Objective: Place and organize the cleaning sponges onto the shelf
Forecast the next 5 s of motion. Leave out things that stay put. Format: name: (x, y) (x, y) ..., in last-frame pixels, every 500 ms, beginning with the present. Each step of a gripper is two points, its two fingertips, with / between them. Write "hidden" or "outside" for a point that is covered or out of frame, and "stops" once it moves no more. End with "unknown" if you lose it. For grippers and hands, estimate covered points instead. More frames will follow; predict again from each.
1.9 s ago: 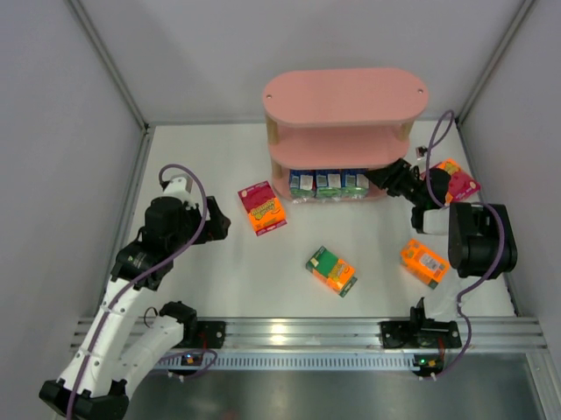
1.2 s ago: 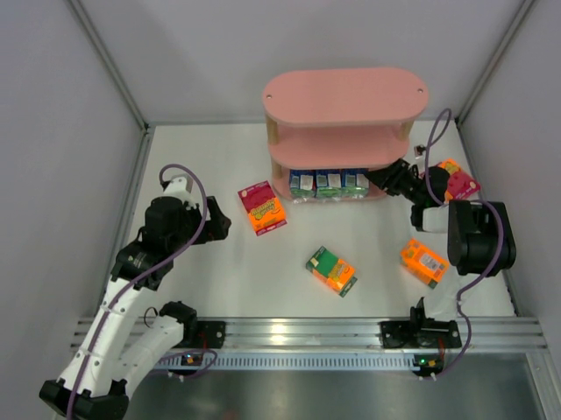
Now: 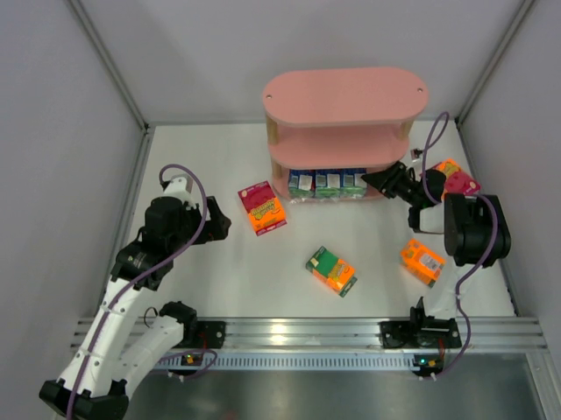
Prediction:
robot's left gripper: (198, 225)/(228, 221) (198, 225)/(228, 221) (200, 225)/(229, 221) (211, 232)/(239, 228) (227, 234)/(252, 228) (231, 232)/(255, 223) (229, 232)/(251, 220) (236, 227)/(255, 215) (234, 220)/(248, 208) (237, 211)/(247, 201) (242, 203)/(243, 202)
robot's right gripper: (362, 176)/(365, 178) (361, 173)/(367, 178) (365, 169)/(374, 171) (364, 195)/(373, 188) (368, 236)/(369, 215) (348, 227)/(361, 196) (352, 214)/(372, 186) (351, 221)/(369, 191) (350, 223)/(367, 193) stops

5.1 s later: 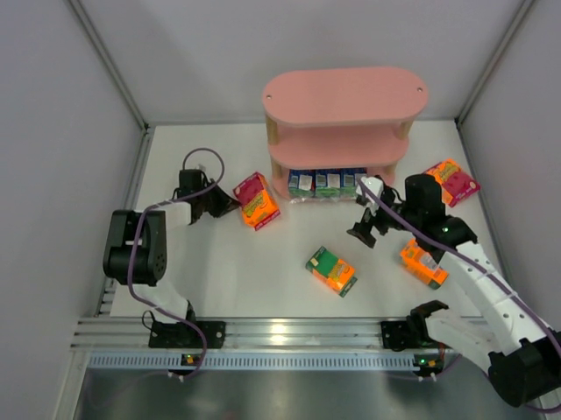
pink and orange sponge box: (257, 201) (251, 212) (252, 231) (253, 238) (254, 238) (255, 236) (261, 227) (284, 191) (306, 151) (304, 147) (303, 148)
robot's left gripper: (239, 204)/(239, 204) (232, 214)/(232, 214) (234, 234)/(234, 234) (237, 240)/(237, 240) (237, 240)/(237, 240) (233, 242)/(242, 233) (206, 222)/(222, 213) (183, 218)/(204, 209) (186, 223)/(207, 214) (189, 227)/(210, 218) (191, 228)/(212, 219)
robot's right gripper: (348, 230)/(361, 199) (326, 259)/(316, 224) (270, 272)/(248, 244) (264, 262)/(246, 235) (262, 259)/(250, 241) (265, 259)/(255, 243) (270, 245)/(262, 227) (288, 208)/(285, 189) (305, 167)/(304, 148) (303, 169)/(301, 147) (303, 173)/(301, 145)

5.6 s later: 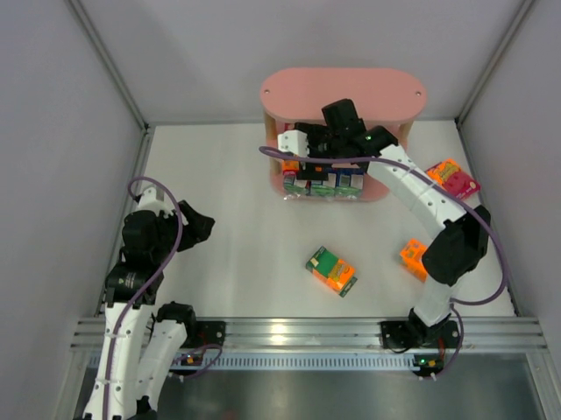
robot's left gripper: (192, 228)/(212, 220) (192, 228)/(213, 220) (199, 229)/(218, 222) (226, 242)/(239, 236) (231, 244)/(244, 238) stops
robot's right gripper: (304, 173)/(303, 143) (304, 172)/(303, 141) (309, 180)/(309, 157) (372, 198)/(381, 179) (425, 192)/(443, 179) (433, 185)/(448, 174) (446, 191)/(458, 183) (444, 191)/(454, 185) (445, 191)/(455, 185) (443, 189)/(453, 183) (438, 189)/(449, 184)

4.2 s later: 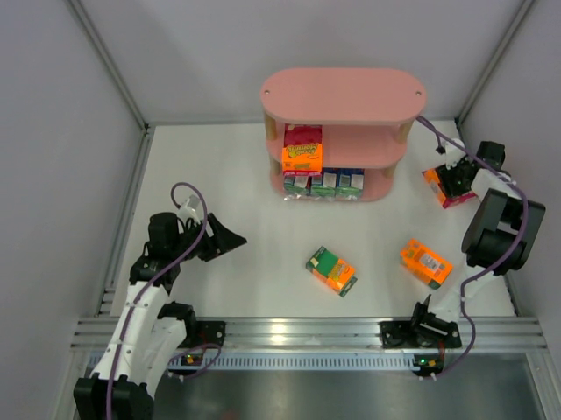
pink and orange sponge box: (451, 183) (450, 184) (450, 185) (452, 187) (409, 215) (361, 244) (313, 273) (291, 273) (287, 273) (282, 269) (272, 260)
robot's left gripper: (233, 246)/(245, 239) (233, 246)/(245, 239) (233, 247)/(245, 240) (233, 247)/(245, 240) (237, 249)/(249, 242) (244, 243)/(255, 240) (260, 251)/(272, 246) (273, 265)/(287, 261) (279, 267)/(285, 266) (274, 261)/(281, 260) (261, 263)/(266, 255)
robot's right gripper: (442, 190)/(453, 185) (442, 186)/(453, 181) (436, 191)/(446, 187) (440, 194)/(446, 191) (444, 207)/(448, 203) (392, 241)/(392, 234) (333, 286)/(329, 281) (313, 287)/(308, 282) (308, 284)/(304, 280) (314, 284)/(297, 263) (286, 274)/(275, 244)

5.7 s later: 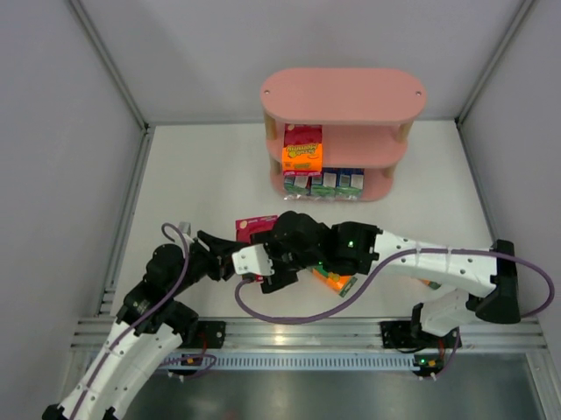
pink and orange sponge box: (259, 249) (261, 251) (271, 249) (312, 223) (352, 193) (357, 177) (351, 162) (347, 154) (344, 150) stops
robot's left gripper: (248, 255)/(249, 243) (247, 257)/(248, 246) (236, 250)/(237, 232) (220, 238)/(229, 222) (219, 239)/(233, 225) stops
robot's right gripper: (267, 274)/(261, 245) (264, 263)/(260, 250) (278, 261)/(274, 249) (330, 228)/(329, 215) (357, 206)/(357, 194) (359, 187)/(359, 176) (352, 169)/(351, 158) (348, 159)/(348, 148) (346, 158)/(345, 148) (346, 160)/(345, 148) (346, 166)/(344, 142)

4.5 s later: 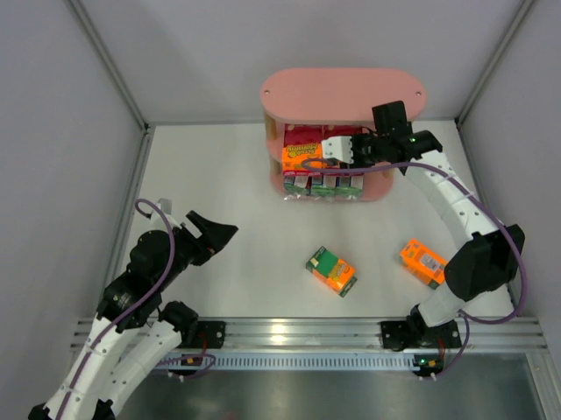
green and orange sponge box: (331, 271) (331, 271) (331, 271) (331, 271) (331, 271) (332, 271) (334, 273) (336, 276) (336, 266) (332, 260) (327, 255)
robot's left gripper: (219, 240)/(235, 227) (219, 240)/(235, 226) (219, 240)/(235, 227) (236, 244)/(253, 234) (276, 257)/(292, 250) (291, 266)/(308, 255) (307, 270)/(319, 262) (319, 266)/(320, 266) (322, 259)/(322, 259) (313, 248)/(313, 248) (310, 249)/(311, 248)
robot's right gripper: (346, 160)/(345, 148) (346, 165)/(344, 143) (346, 167)/(345, 140) (348, 171)/(350, 141) (353, 233)/(360, 206) (359, 232)/(369, 207) (360, 234)/(369, 208) (363, 261)/(361, 229) (343, 288)/(328, 260) (342, 283)/(327, 258) (340, 277)/(326, 252)

